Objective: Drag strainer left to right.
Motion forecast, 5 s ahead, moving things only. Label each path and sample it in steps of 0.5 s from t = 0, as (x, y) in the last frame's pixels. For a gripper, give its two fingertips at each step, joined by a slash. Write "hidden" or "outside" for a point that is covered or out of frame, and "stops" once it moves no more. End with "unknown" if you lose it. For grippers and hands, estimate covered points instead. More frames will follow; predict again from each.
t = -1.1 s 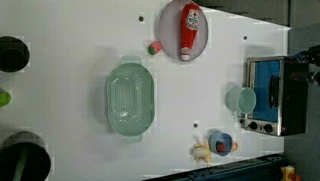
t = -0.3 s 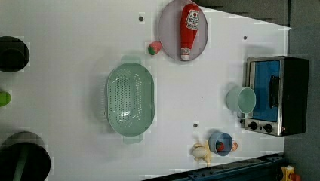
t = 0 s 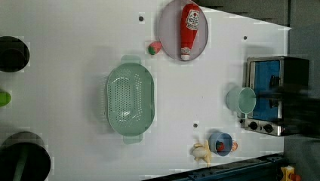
green oval strainer: (130, 99) (130, 99) (131, 100) (132, 101) (135, 100) (144, 97) (159, 92) (173, 92) (188, 94) (206, 96) (212, 96)
black two-finger gripper: (256, 95)/(274, 120) (164, 108)/(180, 133) (141, 104)/(152, 129) (136, 95)/(142, 119) (137, 87)/(140, 111) (145, 84)/(147, 107) (160, 80)/(160, 103) (175, 81)/(175, 102) (190, 83)/(190, 104) (207, 84)/(205, 105) (212, 86)/(214, 105)

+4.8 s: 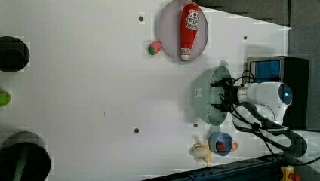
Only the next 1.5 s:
black two-finger gripper: (210, 85)/(211, 104) (215, 87)/(219, 107) (249, 91)/(256, 113) (306, 97)/(314, 123)

